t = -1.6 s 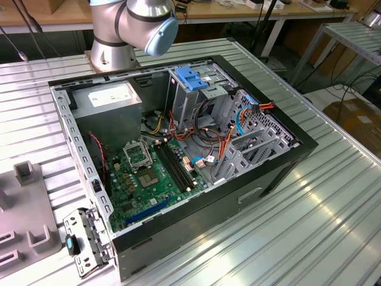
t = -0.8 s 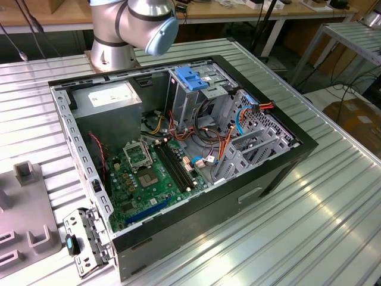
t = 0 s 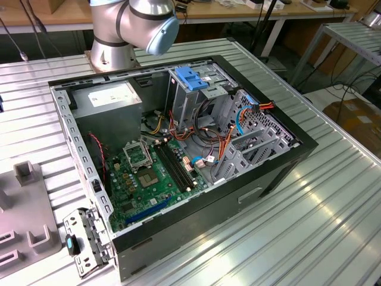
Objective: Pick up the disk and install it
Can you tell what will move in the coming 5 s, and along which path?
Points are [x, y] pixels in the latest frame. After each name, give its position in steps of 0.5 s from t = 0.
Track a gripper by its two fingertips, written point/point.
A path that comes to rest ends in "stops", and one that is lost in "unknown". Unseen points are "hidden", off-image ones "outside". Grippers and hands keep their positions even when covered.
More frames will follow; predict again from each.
hard disk in blue caddy: [1, 104] [2, 96] [4, 88] [6, 78] [8, 67] [11, 62] [13, 60] [17, 60] [23, 61] [36, 63] [52, 65]
gripper: outside outside outside outside outside outside outside outside outside outside [15, 45]/[19, 58]

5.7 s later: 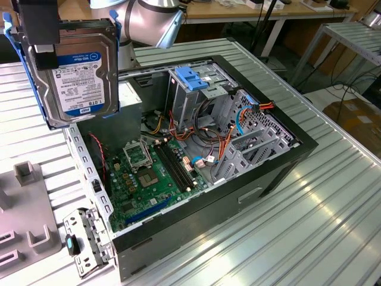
hard disk in blue caddy: [73, 73] [80, 74] [87, 76] [99, 77] [115, 76] [138, 72] [152, 70] [155, 69] [156, 70] [157, 70] [159, 73]
gripper: [44, 53]/[49, 67] [52, 54]/[57, 67] [60, 58]/[65, 71] [75, 59]/[81, 72] [94, 57]/[101, 69] [114, 55]/[122, 67] [132, 53]/[140, 64] [135, 53]/[143, 64] [135, 53]/[143, 64] [136, 54]/[144, 65] [137, 56]/[146, 68]

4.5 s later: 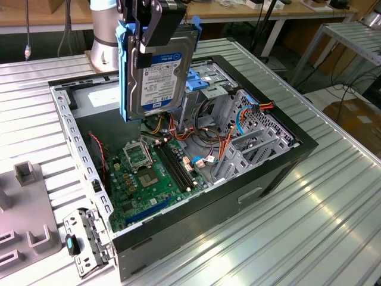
hard disk in blue caddy: [157, 70] [159, 73] [161, 75] [163, 78] [168, 83] [169, 84] [169, 85] [170, 86] [172, 88] [173, 89] [177, 89]
gripper: [136, 54]/[144, 65] [137, 56]/[146, 68] [139, 59]/[148, 71] [142, 62]/[150, 74] [145, 67]/[154, 79] [146, 68]/[156, 81] [147, 69]/[156, 81] [147, 69]/[156, 82] [149, 72]/[158, 85] [151, 74]/[160, 87] [155, 73]/[165, 87]

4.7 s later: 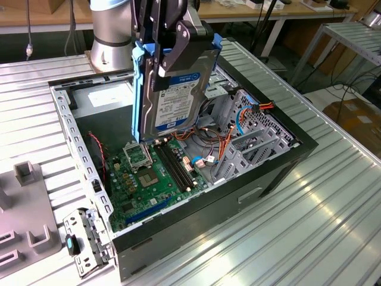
hard disk in blue caddy: [174, 90] [179, 89] [184, 88] [190, 87] [193, 87] [197, 88] [203, 89] [210, 90] [218, 92] [226, 94] [232, 96]
gripper: [152, 74]/[162, 87] [158, 73]/[167, 86] [163, 72]/[173, 85] [171, 71]/[180, 83] [174, 70]/[184, 83] [176, 71]/[186, 84] [183, 73]/[194, 86] [196, 72]/[206, 84] [205, 71]/[216, 83] [213, 76]/[224, 89] [219, 80]/[230, 93]

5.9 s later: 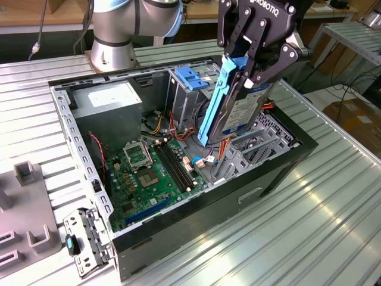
hard disk in blue caddy: [240, 100] [245, 101] [249, 101] [253, 102] [257, 103] [261, 105] [264, 106] [267, 107] [271, 107] stops
gripper: [227, 84]/[239, 96] [231, 85]/[242, 97] [236, 85]/[246, 97] [239, 86]/[250, 98] [245, 88]/[255, 100] [250, 90]/[260, 102] [261, 88]/[272, 100] [262, 90]/[272, 101] [262, 91]/[273, 101] [262, 93]/[273, 104] [262, 96]/[272, 107]

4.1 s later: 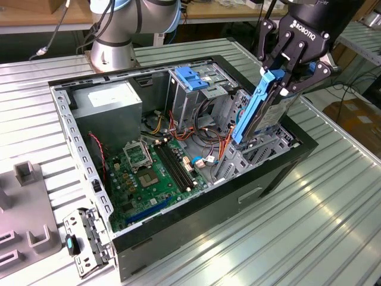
hard disk in blue caddy: [271, 107] [271, 109] [271, 110] [271, 112] [270, 113] [270, 114] [270, 115] [269, 118] [267, 122] [264, 126] [262, 130]
gripper: [263, 91]/[273, 102] [262, 94]/[272, 105] [262, 96]/[272, 107] [262, 97]/[272, 107] [262, 97]/[272, 107] [262, 97]/[273, 108] [261, 98]/[272, 109] [261, 101]/[271, 112] [259, 104]/[269, 115] [256, 110]/[266, 120] [254, 114]/[264, 124]

